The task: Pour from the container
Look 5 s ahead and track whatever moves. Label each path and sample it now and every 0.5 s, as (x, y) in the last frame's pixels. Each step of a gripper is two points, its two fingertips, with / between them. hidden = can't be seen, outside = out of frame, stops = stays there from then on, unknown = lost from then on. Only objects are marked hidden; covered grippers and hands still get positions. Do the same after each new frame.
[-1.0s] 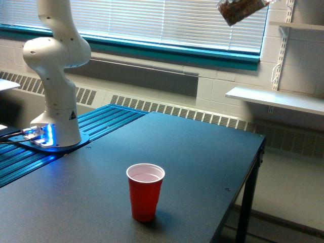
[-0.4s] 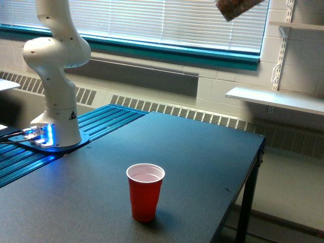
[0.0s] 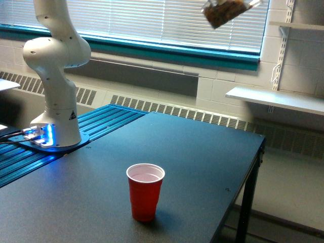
clear plastic cup: (231, 4) (199, 23) (172, 48) (150, 67) (136, 87) (130, 99) (125, 111) (127, 116) (128, 120) (127, 124) (128, 124)
brown almonds: (224, 12) (192, 34) (163, 60) (141, 77) (127, 97) (122, 107) (118, 117) (120, 122) (122, 126) (122, 130) (124, 130)
gripper: (227, 10)/(228, 11) (197, 31)/(199, 32) (169, 57)/(171, 57) (147, 75)/(149, 75) (133, 94)/(135, 94) (126, 104)/(128, 105) (122, 114)/(124, 115) (121, 119)/(123, 120) (124, 122)/(126, 122) stops

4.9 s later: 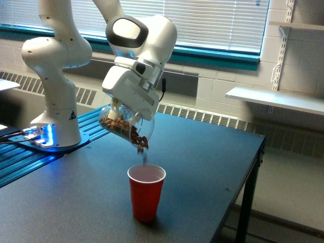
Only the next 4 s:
clear plastic cup: (128, 124) (129, 124) (129, 124) (129, 123) (131, 122) (133, 120) (133, 118) stops
brown almonds: (124, 130) (125, 130) (126, 130) (128, 132) (131, 134) (145, 197) (145, 201) (146, 203) (146, 204)
gripper: (123, 124)/(125, 125) (126, 123)/(127, 124) (125, 123)/(126, 124) (125, 122)/(126, 123) (126, 121)/(128, 122) (128, 119)/(129, 121) (128, 118)/(130, 119) (129, 115)/(130, 117) (130, 115)/(131, 117)

